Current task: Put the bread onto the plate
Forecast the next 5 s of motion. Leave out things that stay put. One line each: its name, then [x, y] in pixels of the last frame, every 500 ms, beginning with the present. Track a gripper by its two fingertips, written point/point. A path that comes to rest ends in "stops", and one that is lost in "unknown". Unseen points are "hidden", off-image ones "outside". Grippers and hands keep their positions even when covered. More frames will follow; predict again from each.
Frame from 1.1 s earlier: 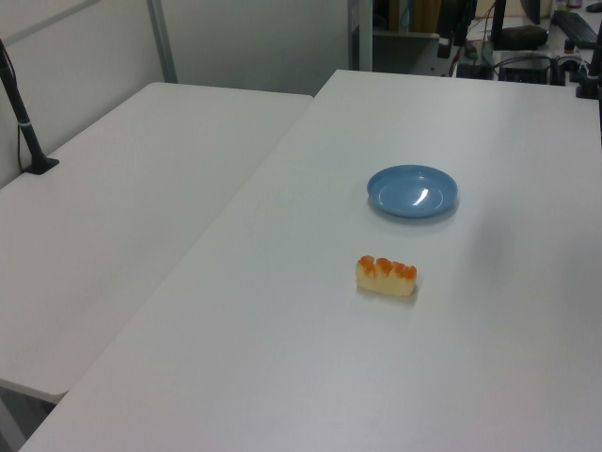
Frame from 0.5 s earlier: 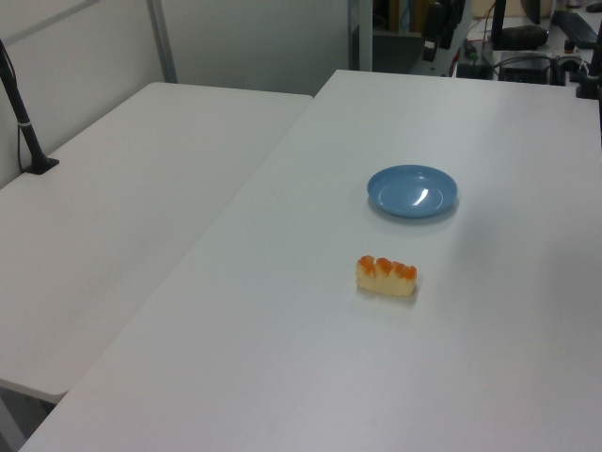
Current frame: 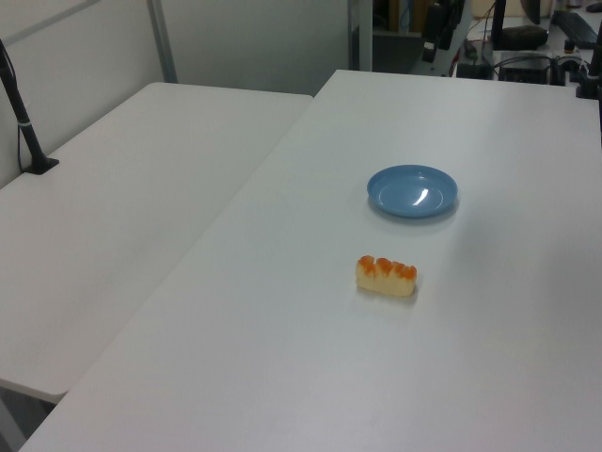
yellow bread with orange top: [386, 276] [386, 276] [386, 276] [386, 276] [386, 276] [383, 270] [380, 231] [393, 162] [413, 159] [417, 178] [411, 184]
gripper: [444, 50]/[429, 62] [440, 79]/[429, 94] [424, 144]/[418, 163] [396, 200]/[389, 222] [390, 242]/[380, 269] [393, 266]/[386, 290] [380, 236]/[374, 249] [400, 156]/[397, 166] [419, 156]/[416, 166] [423, 177]/[422, 187] [417, 181]/[411, 199]

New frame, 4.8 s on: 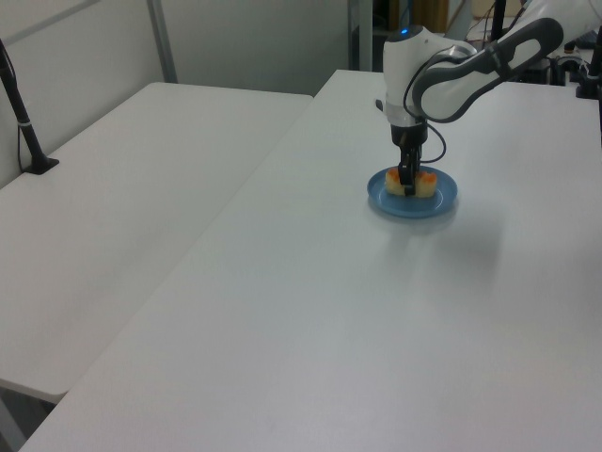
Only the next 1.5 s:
gripper: [416, 181]/[412, 194] [415, 172]/[407, 194] [440, 95]/[423, 115] [485, 30]/[462, 40]

